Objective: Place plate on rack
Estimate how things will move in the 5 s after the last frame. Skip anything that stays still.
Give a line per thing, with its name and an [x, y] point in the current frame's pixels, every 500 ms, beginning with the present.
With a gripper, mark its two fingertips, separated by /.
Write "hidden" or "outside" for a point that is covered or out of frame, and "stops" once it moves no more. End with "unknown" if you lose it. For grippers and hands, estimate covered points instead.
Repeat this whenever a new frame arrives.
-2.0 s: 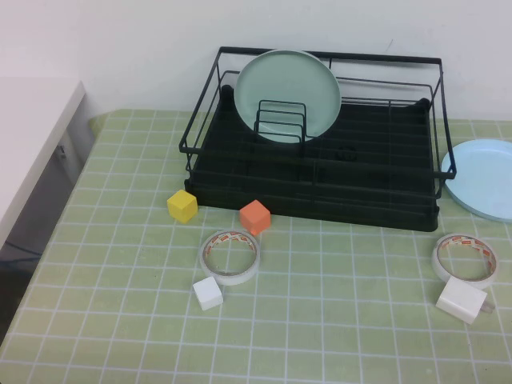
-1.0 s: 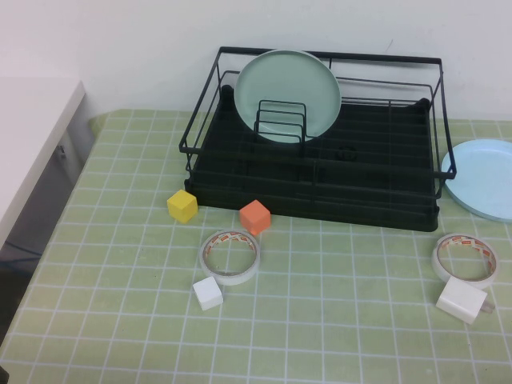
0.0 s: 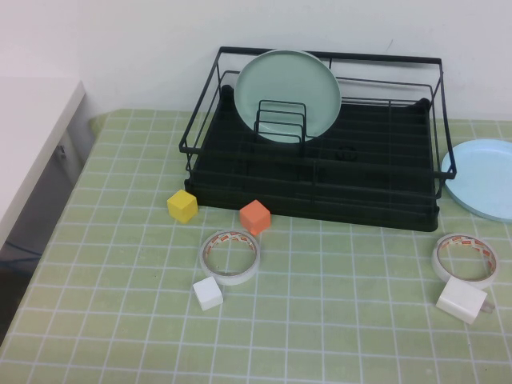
light blue plate: [493, 180] [493, 180] [493, 180] [493, 180] [493, 180] [493, 180] [493, 180] [493, 180] [496, 181] [505, 182] [510, 123]
left gripper: outside outside outside outside outside [43, 343]/[49, 378] [41, 337]/[53, 372] [37, 329]/[52, 369] [41, 320]/[55, 360] [46, 312]/[56, 350] [48, 292]/[43, 336]

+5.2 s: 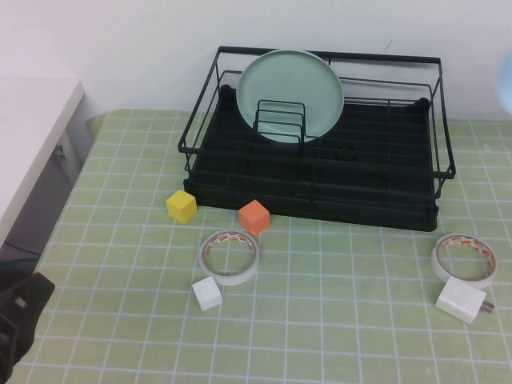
light blue plate: [510, 84] [301, 155] [228, 228] [187, 264] [184, 224] [171, 153] [183, 107] [225, 94] [267, 80] [286, 83] [288, 102]
left gripper: [48, 280]/[34, 330] [55, 239]/[50, 280] [122, 272]/[114, 299] [161, 288]/[151, 307] [148, 246]/[138, 270] [131, 160]/[125, 187] [150, 104]/[149, 125] [195, 93]/[193, 110] [240, 83]/[237, 96] [260, 85]/[257, 97] [265, 91]/[255, 96]
right gripper: outside [368, 130]/[376, 136] [295, 182]/[305, 190] [252, 211]/[263, 219] [248, 167]/[258, 176] [315, 127]/[336, 151] [428, 158]/[466, 202] outside outside outside outside

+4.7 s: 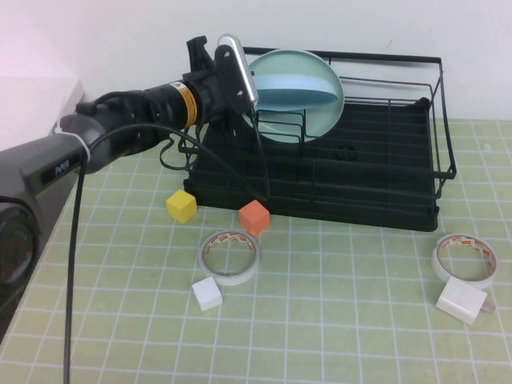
light blue plate: [288, 93] [289, 108] stops
left gripper: [262, 94]/[258, 106] [267, 89]/[252, 90] [195, 39]/[187, 47] [152, 10]/[147, 21] outside outside outside outside outside outside outside

